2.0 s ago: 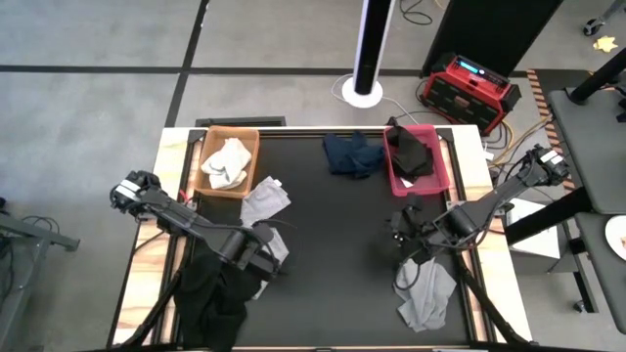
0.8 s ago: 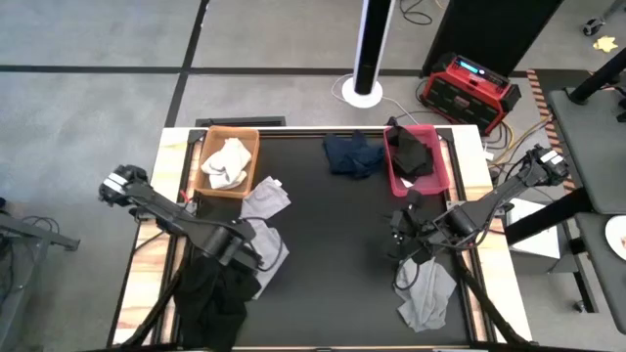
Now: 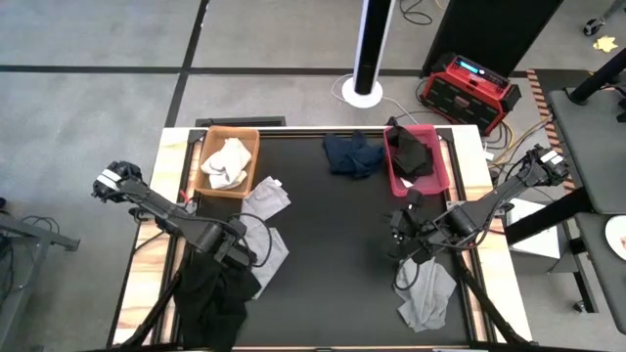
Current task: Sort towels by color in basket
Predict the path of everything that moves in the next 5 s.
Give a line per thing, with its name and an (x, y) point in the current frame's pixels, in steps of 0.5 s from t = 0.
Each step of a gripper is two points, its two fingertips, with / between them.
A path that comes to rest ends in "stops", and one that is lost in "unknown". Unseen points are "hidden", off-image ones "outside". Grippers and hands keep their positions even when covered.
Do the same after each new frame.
black towel: (215, 296) (215, 296) (215, 296) (215, 296) (234, 272) (257, 243) (266, 211) (277, 226) (282, 232) (289, 240) (301, 240)
left gripper: (225, 275)/(246, 274) (226, 279)/(246, 279) (228, 284)/(242, 284) (230, 282)/(236, 283) (237, 248)/(240, 250) (244, 206)/(247, 208) (243, 177)/(246, 180) (258, 200)/(261, 203) (269, 213)/(271, 216) (276, 224)/(279, 229) (271, 227)/(281, 244)
right gripper: (383, 215)/(385, 254) (383, 215)/(385, 254) (383, 215)/(385, 254) (383, 215)/(385, 254) (382, 215)/(384, 255) (380, 216)/(381, 255) (376, 215)/(375, 254) (358, 218)/(356, 254) (319, 213)/(316, 242) (298, 220)/(297, 234) (311, 210)/(311, 215)

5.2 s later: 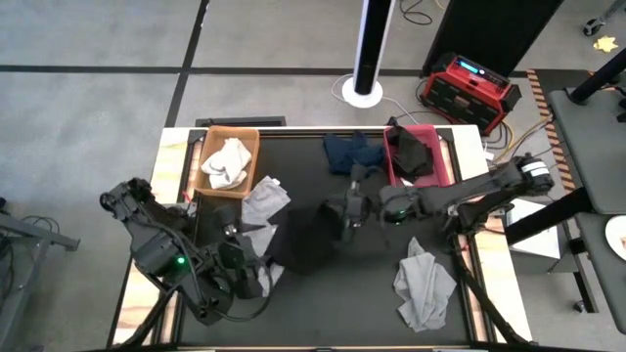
black towel: (307, 238) (330, 231) (348, 232) (350, 242) (344, 248) (346, 239) (340, 231) (335, 224) (329, 217) (329, 214) (327, 220)
left gripper: (267, 226)/(280, 250) (268, 225)/(285, 247) (277, 230)/(297, 255) (306, 232)/(323, 263) (343, 219)/(346, 241) (347, 218)/(348, 222) (336, 217)/(338, 220) (326, 215)/(327, 219) (315, 214)/(317, 217) (318, 211)/(320, 214) (328, 219)/(329, 222)
right gripper: (324, 201)/(324, 205) (341, 195)/(341, 199) (352, 197)/(352, 201) (352, 208)/(352, 212) (350, 213)/(350, 217) (350, 211)/(350, 215) (356, 206)/(356, 216) (362, 200)/(361, 218) (368, 195)/(367, 219) (344, 205)/(342, 232) (321, 207)/(320, 223)

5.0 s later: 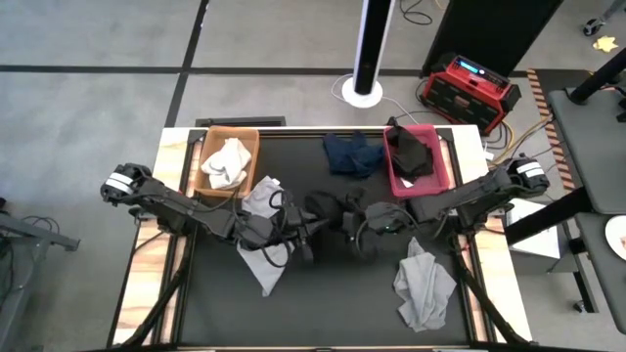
black towel: (327, 220) (332, 213) (347, 194) (396, 136) (409, 131) (405, 131) (388, 145) (371, 168) (360, 180) (357, 189) (358, 195)
left gripper: (328, 219)/(329, 222) (314, 206)/(323, 221) (300, 194)/(315, 218) (291, 187)/(306, 207) (294, 187)/(310, 209) (296, 191)/(312, 214) (308, 195)/(323, 217) (327, 198)/(339, 219) (332, 193)/(341, 208) (335, 186)/(338, 193) (337, 192)/(339, 195)
right gripper: (321, 207)/(320, 223) (334, 203)/(333, 213) (354, 189)/(354, 193) (395, 141)/(397, 143) (407, 133)/(410, 135) (406, 131)/(408, 134) (391, 144)/(393, 147) (375, 166)/(375, 170) (368, 182)/(368, 186) (365, 197)/(365, 201) (361, 203)/(362, 207)

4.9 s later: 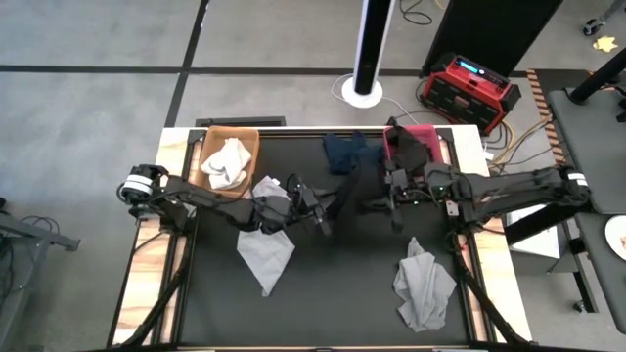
black towel: (359, 192) (356, 208) (380, 178) (411, 137) (413, 152) (416, 158) (416, 163) (415, 165) stops
left gripper: (336, 192)/(338, 195) (339, 195)/(340, 198) (321, 186)/(326, 192) (297, 176)/(307, 183) (292, 174)/(303, 181) stops
right gripper: (362, 202)/(363, 206) (355, 204)/(356, 208) (382, 169)/(384, 173) (416, 127)/(419, 129) (412, 137)/(416, 138) (414, 143)/(425, 143) (404, 145)/(423, 145) (398, 149)/(414, 148) (399, 150)/(411, 149) (402, 150)/(411, 149) (407, 149)/(413, 149)

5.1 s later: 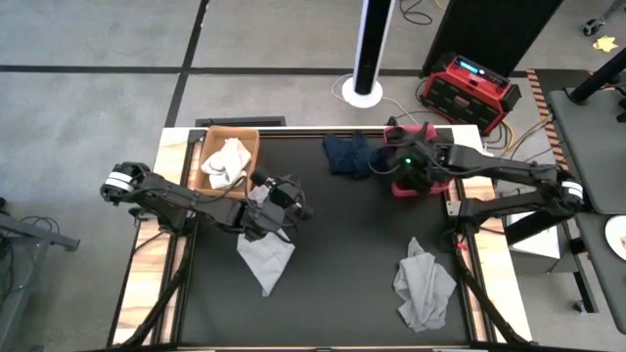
left gripper: (291, 174)/(300, 181) (291, 174)/(300, 181) (290, 175)/(300, 182) (290, 175)/(299, 182) (290, 175)/(299, 182) (289, 178)/(298, 184) (287, 183)/(296, 188) (285, 188)/(294, 191) stops
right gripper: (408, 149)/(414, 149) (406, 157)/(412, 157) (404, 170)/(409, 170) (403, 179)/(408, 179) (402, 181)/(407, 181) (404, 183)/(409, 183) (406, 187)/(411, 187) (408, 191)/(413, 191) (408, 192)/(413, 192) (407, 190)/(412, 190) (406, 183)/(411, 183)

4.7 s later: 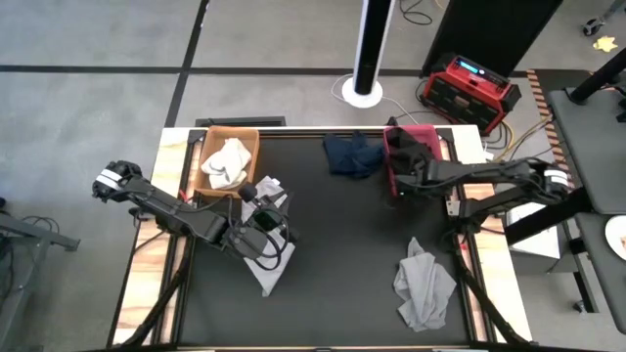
right gripper: (407, 190)/(412, 190) (405, 179)/(410, 179) (403, 174)/(408, 174) (405, 176)/(410, 176) (405, 176)/(410, 176) (404, 176)/(409, 176) (405, 181)/(409, 181) (404, 186)/(408, 186) (403, 177)/(408, 177) (403, 162)/(408, 162) (401, 160)/(406, 160)

